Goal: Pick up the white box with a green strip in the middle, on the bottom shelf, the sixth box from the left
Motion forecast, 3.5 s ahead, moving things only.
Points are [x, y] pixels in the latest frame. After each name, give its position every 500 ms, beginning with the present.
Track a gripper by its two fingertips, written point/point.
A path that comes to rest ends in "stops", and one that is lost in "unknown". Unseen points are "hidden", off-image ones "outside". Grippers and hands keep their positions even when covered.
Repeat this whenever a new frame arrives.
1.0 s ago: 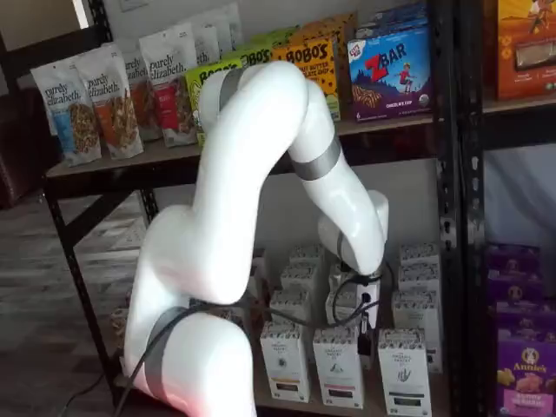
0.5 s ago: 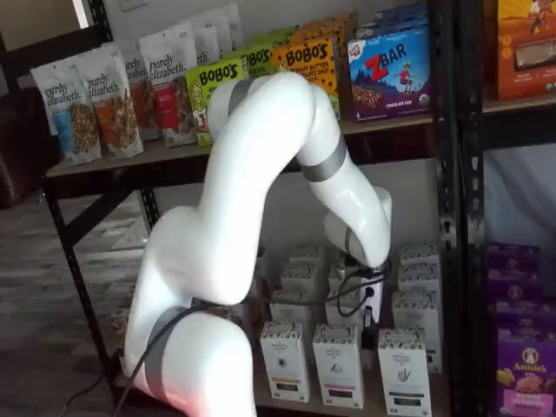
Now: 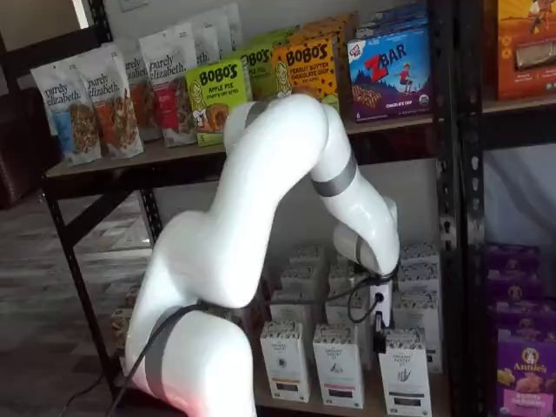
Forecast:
white box with green strip: [405, 374] [405, 374] [405, 374] [405, 374] [405, 374] [404, 374] [396, 378] [380, 378]
gripper: [380, 347]/[381, 318] [389, 352]/[390, 324] [394, 357]/[395, 330] [394, 359]/[395, 332] [393, 358]/[394, 336] [393, 356]/[393, 339] [387, 361]/[388, 342] [366, 362]/[368, 342]

